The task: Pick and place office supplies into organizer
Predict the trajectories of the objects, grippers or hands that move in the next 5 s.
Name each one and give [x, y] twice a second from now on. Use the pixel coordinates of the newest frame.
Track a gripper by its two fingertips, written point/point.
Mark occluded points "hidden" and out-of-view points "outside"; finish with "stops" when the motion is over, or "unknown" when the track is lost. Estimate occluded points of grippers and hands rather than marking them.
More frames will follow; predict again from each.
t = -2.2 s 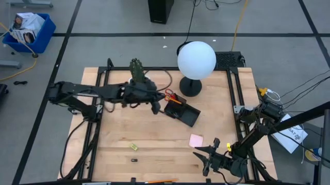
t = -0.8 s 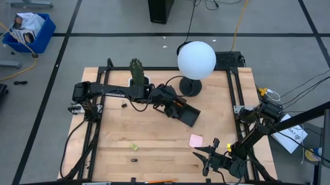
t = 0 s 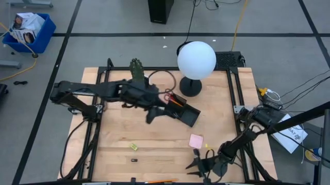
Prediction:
orange pencil: [162, 181] [162, 181] [161, 180] [160, 179] [158, 171] [152, 155] [152, 148] [157, 148] [162, 146] [166, 143] [167, 142]
yellow-green binder clip: [134, 147] [134, 147] [134, 147] [134, 147] [134, 147] hidden hidden hidden [129, 137] hidden hidden
robot's left gripper: [170, 107]/[170, 113] [160, 118]/[159, 126] [159, 123]/[157, 131] [159, 122]/[157, 131] [158, 124]/[156, 132] [158, 123]/[156, 132] [157, 124]/[155, 133] [159, 124]/[157, 132] [159, 119]/[159, 128] [157, 125]/[157, 134] [155, 131]/[156, 139]
robot's right gripper: [187, 175]/[186, 170] [181, 181]/[179, 175] [176, 180]/[174, 173] [174, 173]/[173, 169] [174, 165]/[174, 164] [169, 152]/[169, 151] [169, 146]/[169, 145] [168, 147]/[168, 147] [171, 147]/[171, 146] [179, 143]/[179, 143] [179, 143]/[179, 142]

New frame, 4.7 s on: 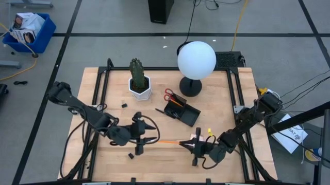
orange pencil: [168, 142] [167, 141] [166, 142] [165, 141] [165, 141] [165, 142] [165, 142] [164, 141] [165, 140] [167, 132] [173, 110]
robot's left gripper: [157, 128]/[157, 137] [154, 134]/[155, 142] [154, 136]/[154, 144] [156, 139]/[156, 145] [156, 141]/[156, 143] [158, 142]/[158, 143] [158, 139]/[158, 144] [159, 139]/[160, 141] [160, 139]/[160, 140] [160, 133]/[160, 134] [163, 107]/[163, 108]
robot's right gripper: [179, 143]/[179, 143] [179, 143]/[179, 142] [179, 143]/[179, 142] [178, 142]/[178, 142] [178, 142]/[178, 142] [178, 142]/[178, 142] [178, 143]/[178, 142] [178, 143]/[178, 143] [178, 143]/[178, 142] [187, 148]/[188, 142] [199, 151]/[201, 145]

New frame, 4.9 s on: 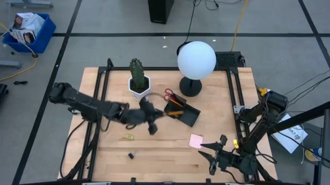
orange pencil: [173, 113] [173, 99] [175, 99] stops
robot's left gripper: [163, 113]/[164, 114] [165, 96]/[165, 97] [169, 96]/[170, 97] [174, 96]/[175, 97] [173, 97]/[173, 98] [156, 123]/[157, 124] [147, 135]/[147, 136] [143, 139]/[144, 140] [143, 139]/[144, 140] [143, 139]/[143, 140] [145, 143]/[146, 143]
robot's right gripper: [199, 151]/[201, 145] [199, 151]/[201, 145] [199, 151]/[201, 145] [199, 150]/[201, 145] [194, 151]/[194, 145] [188, 153]/[188, 148] [190, 145]/[190, 140] [203, 121]/[204, 117] [205, 118]/[206, 114] [210, 114]/[210, 110] [211, 109]/[212, 105]

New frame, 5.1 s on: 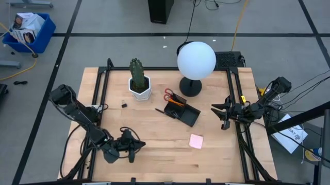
robot's left gripper: [146, 144]/[146, 144] [150, 151]/[150, 152] [135, 159]/[138, 162] [128, 155]/[131, 158] [127, 154]/[130, 157] [128, 153]/[134, 159] [126, 153]/[132, 160] [127, 151]/[133, 157] [128, 152]/[133, 159] [128, 154]/[134, 159] [131, 154]/[135, 158]

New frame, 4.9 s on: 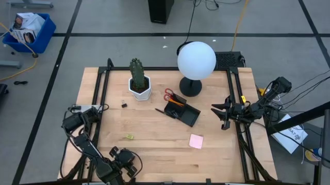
robot's left gripper: [131, 154]/[134, 158] [138, 148]/[141, 151] [146, 131]/[150, 134] [158, 120]/[162, 123] [167, 112]/[171, 116] [169, 109]/[173, 113] [168, 117]/[171, 121] [153, 138]/[156, 143] [135, 144]/[137, 150] [126, 134]/[128, 139] [128, 138]/[129, 144]

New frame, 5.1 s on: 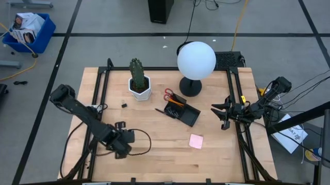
yellow-green binder clip: hidden [129, 137] [129, 137] hidden hidden hidden hidden hidden hidden hidden [166, 112]
robot's left gripper: [127, 137]/[127, 144] [122, 131]/[122, 137] [127, 129]/[125, 135] [129, 132]/[127, 137] [130, 134]/[128, 139] [128, 132]/[127, 137] [129, 133]/[128, 137] [131, 133]/[131, 135] [142, 132]/[142, 134] [156, 119]/[156, 122] [163, 110]/[163, 112]

